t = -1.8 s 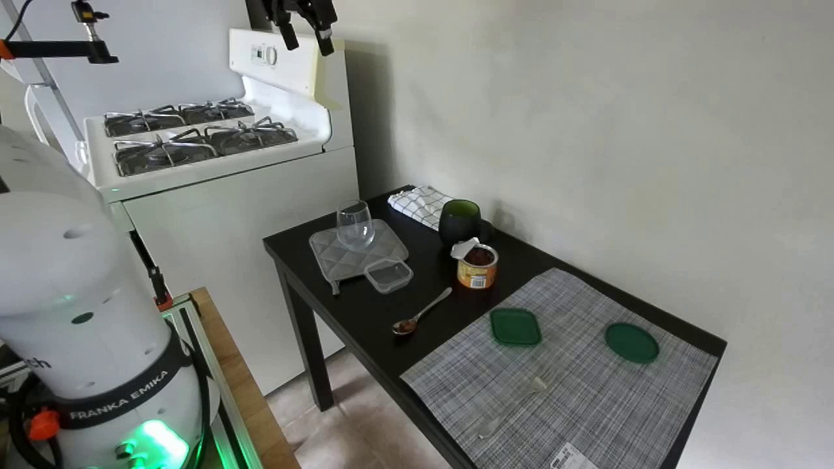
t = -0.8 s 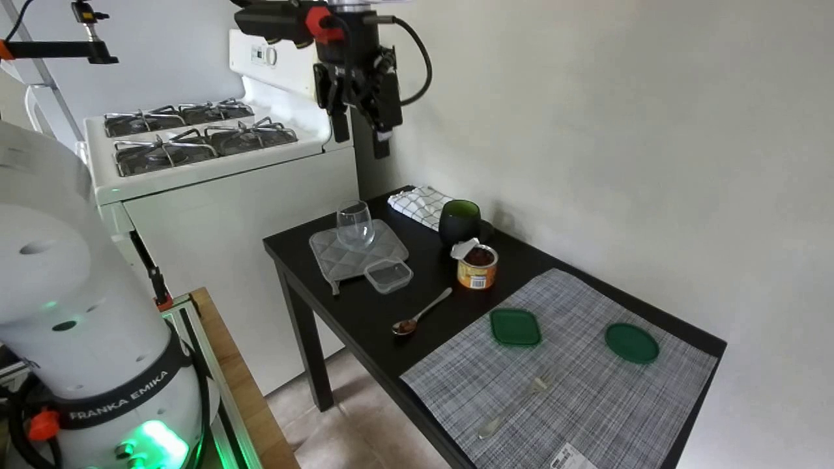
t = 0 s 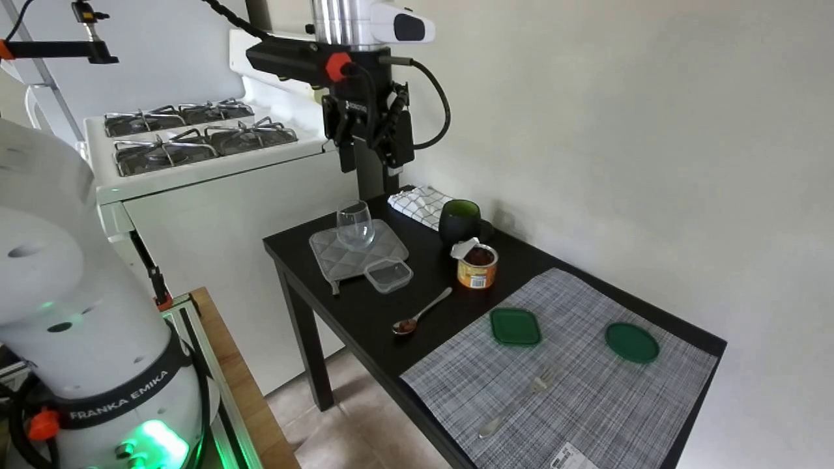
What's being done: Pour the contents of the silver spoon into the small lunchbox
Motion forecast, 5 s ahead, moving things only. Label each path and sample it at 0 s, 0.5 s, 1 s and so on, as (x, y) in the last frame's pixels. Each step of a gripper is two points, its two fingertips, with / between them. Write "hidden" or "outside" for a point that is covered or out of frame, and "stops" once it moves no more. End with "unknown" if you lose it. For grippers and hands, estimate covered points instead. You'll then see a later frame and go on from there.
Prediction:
gripper: (392, 191)/(352, 174) (405, 189)/(363, 173) (430, 191)/(387, 176) (436, 221)/(395, 203) (445, 248)/(407, 230) (442, 275)/(406, 255) (443, 273)/(407, 253) (441, 276)/(406, 256) (440, 285)/(405, 265) (447, 299)/(414, 280) (449, 310)/(420, 292)

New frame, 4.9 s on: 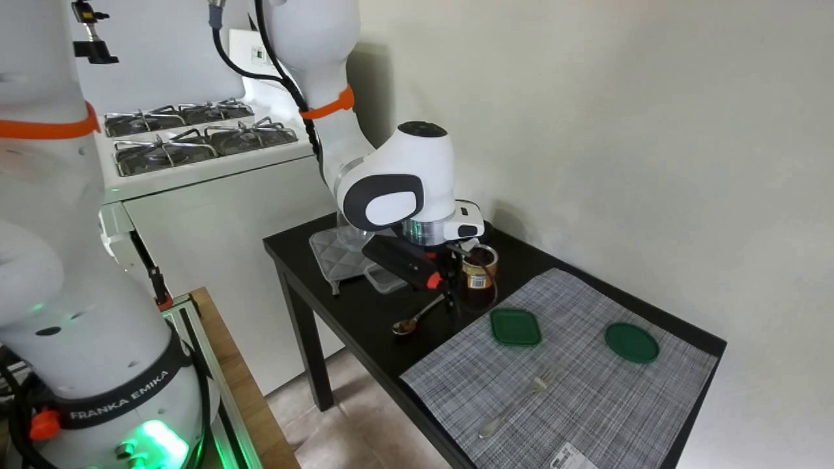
silver spoon: (421, 313) (421, 313) (425, 315) (427, 311) (424, 292) (419, 265) (414, 243) (408, 235) (402, 226) stops
brown food pieces: (405, 326) (405, 326) (409, 327) (411, 324) (409, 305) (404, 277) (399, 254) (394, 246) (389, 238) stops
gripper: (450, 309)/(419, 290) (445, 309)/(430, 299) (443, 306)/(439, 304) (444, 305)/(441, 302) (449, 295)/(445, 292) (445, 266)/(442, 264) (432, 232)/(429, 230) (420, 214)/(417, 212) stops

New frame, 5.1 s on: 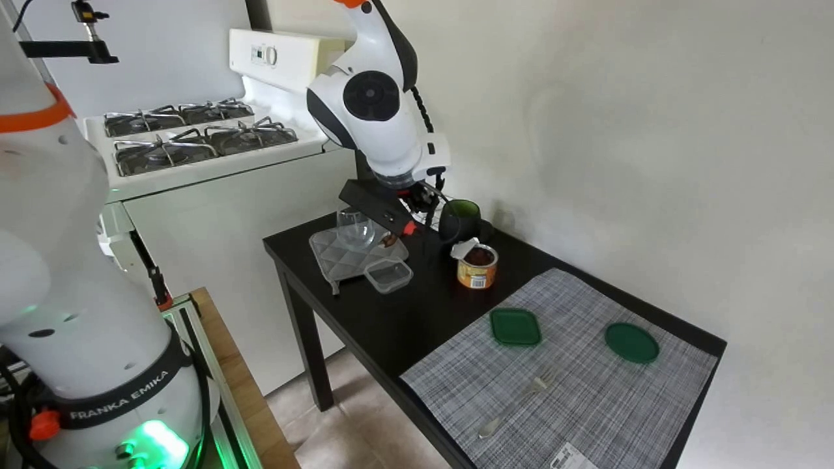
brown food pieces: (390, 240) (390, 239) (391, 238) hidden hidden hidden hidden hidden (387, 275) stops

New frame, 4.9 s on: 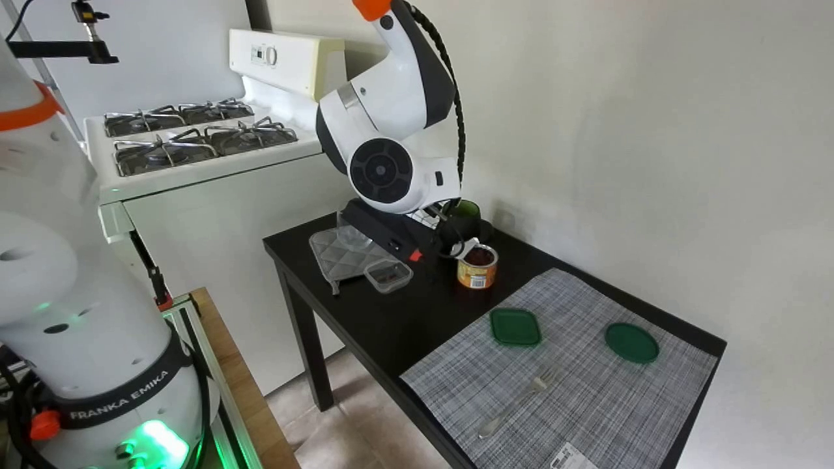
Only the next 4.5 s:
silver spoon: (399, 242) (402, 248) (405, 255) (402, 279) (399, 306) (399, 321) stops
gripper: (416, 198)/(412, 195) (422, 202)/(419, 199) (427, 225)/(423, 222) (421, 258)/(417, 256) (415, 289)/(411, 287) (414, 306)/(410, 304) (426, 316)/(408, 306) (445, 313)/(407, 295) (454, 302)/(413, 286) (449, 263)/(408, 247)

